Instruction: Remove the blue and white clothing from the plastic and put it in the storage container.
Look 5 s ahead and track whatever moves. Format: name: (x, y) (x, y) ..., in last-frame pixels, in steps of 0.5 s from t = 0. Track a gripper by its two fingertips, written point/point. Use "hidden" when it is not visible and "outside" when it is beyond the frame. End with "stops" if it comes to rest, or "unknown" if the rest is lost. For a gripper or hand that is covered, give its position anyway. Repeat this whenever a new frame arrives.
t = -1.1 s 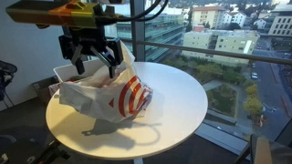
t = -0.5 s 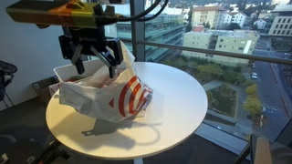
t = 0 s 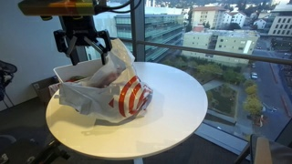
blue and white checkered clothing: hidden hidden hidden hidden hidden hidden hidden hidden hidden (112, 95) (112, 82)
gripper: (105, 63)/(78, 65) (108, 53)/(86, 58) (110, 64)/(92, 70) (114, 73)/(97, 79) (117, 77)/(100, 82) (122, 85)/(106, 89) (122, 94)/(106, 98) (121, 98)/(113, 100) (118, 100)/(117, 100) (117, 93)/(116, 93) (117, 71)/(116, 71)

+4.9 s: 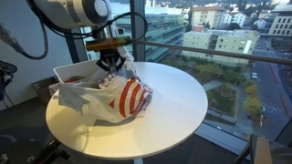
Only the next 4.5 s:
blue and white checkered clothing: (113, 88) (112, 63) (107, 29) (90, 7) (63, 6) (60, 21) (85, 47) (87, 70) (86, 75) (86, 76)
gripper: (117, 78)/(116, 78) (115, 44)/(114, 44) outside outside outside outside (82, 24)/(81, 25) (89, 58)/(88, 58) (92, 59)/(84, 62) (96, 35)/(80, 42)

